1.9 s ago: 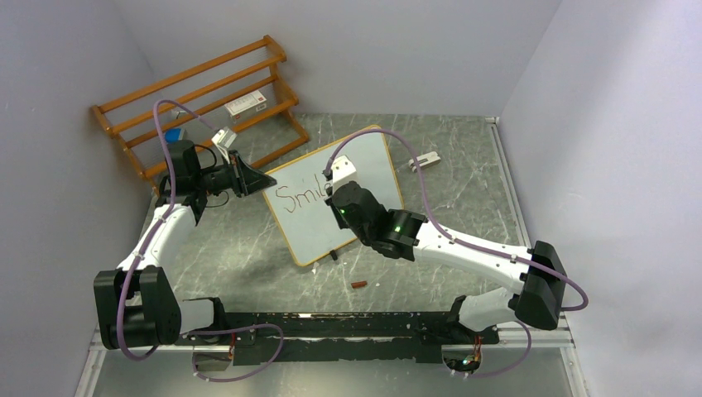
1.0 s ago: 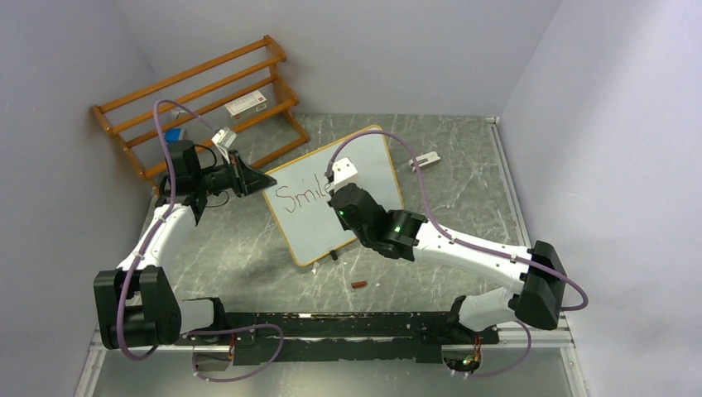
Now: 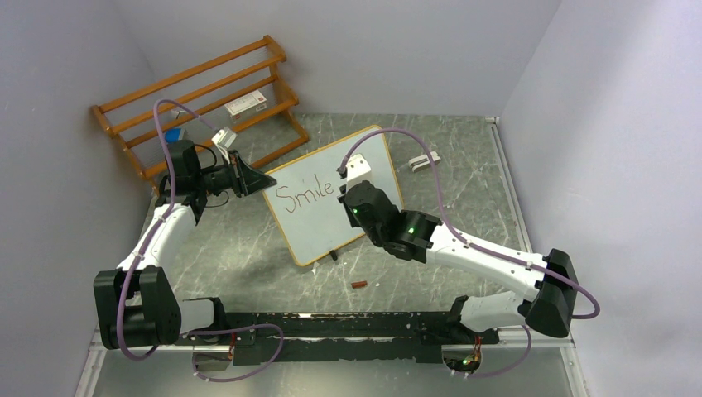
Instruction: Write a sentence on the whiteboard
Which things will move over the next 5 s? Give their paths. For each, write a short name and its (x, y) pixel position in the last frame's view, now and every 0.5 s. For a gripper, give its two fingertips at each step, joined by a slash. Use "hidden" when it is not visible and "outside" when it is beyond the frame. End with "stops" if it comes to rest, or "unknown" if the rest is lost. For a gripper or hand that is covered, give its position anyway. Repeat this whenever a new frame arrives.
white marker pen: (347, 195) (344, 195) (344, 195) (343, 195) (344, 198) (355, 189) (353, 183) (350, 177) (351, 180) (352, 184) (354, 189)
robot's right gripper: (350, 198)/(352, 197) (348, 199)/(350, 198) (347, 198)/(349, 197) (347, 198)/(350, 197) (347, 203)/(349, 202) (356, 190)/(359, 189) (353, 184)/(355, 183) (351, 178)/(353, 177) (351, 180)/(353, 179) (354, 187)/(356, 186) (357, 193)/(359, 192)

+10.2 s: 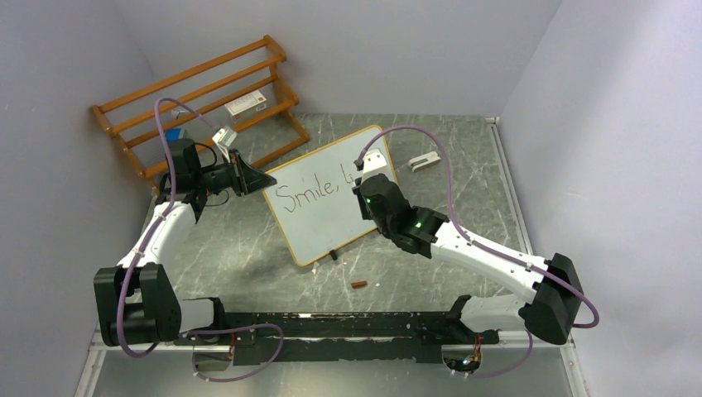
white marker pen: (361, 190) (364, 189) (370, 178) (366, 174) (364, 174) (364, 175) (366, 182) (367, 189) (367, 190) (363, 184) (363, 183)
robot's right gripper: (363, 193)/(365, 192) (365, 193)/(367, 192) (368, 179)/(370, 179) (365, 176)/(367, 175) (362, 175)/(364, 175) (362, 178)/(364, 177) (366, 187)/(368, 186) (366, 196)/(368, 195) (366, 188)/(368, 188) (362, 185)/(364, 184) (362, 184)/(364, 183)

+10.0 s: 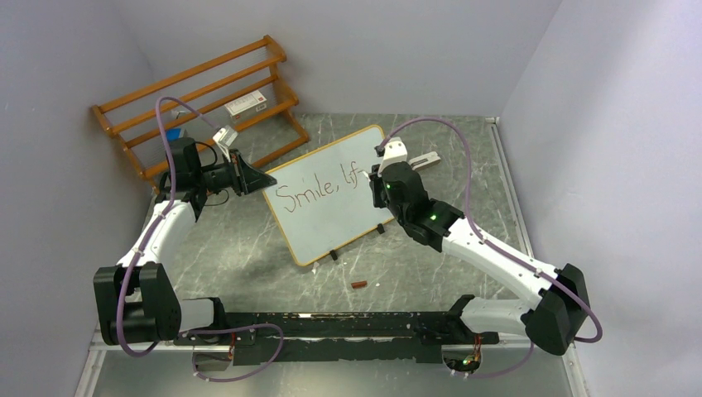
white marker pen: (375, 180) (375, 181) (374, 182) (373, 184) (374, 186) (376, 185) (380, 187) (364, 202) (352, 229) (340, 244) (329, 247)
robot's right gripper: (373, 182)/(376, 181) (372, 180)/(374, 180) (371, 180)/(373, 180) (372, 185)/(374, 184) (373, 187)/(375, 186) (375, 187)/(377, 187) (379, 187)/(381, 186) (364, 201)/(366, 200) (354, 231)/(356, 230) (340, 244)/(342, 242) (333, 240)/(335, 238)

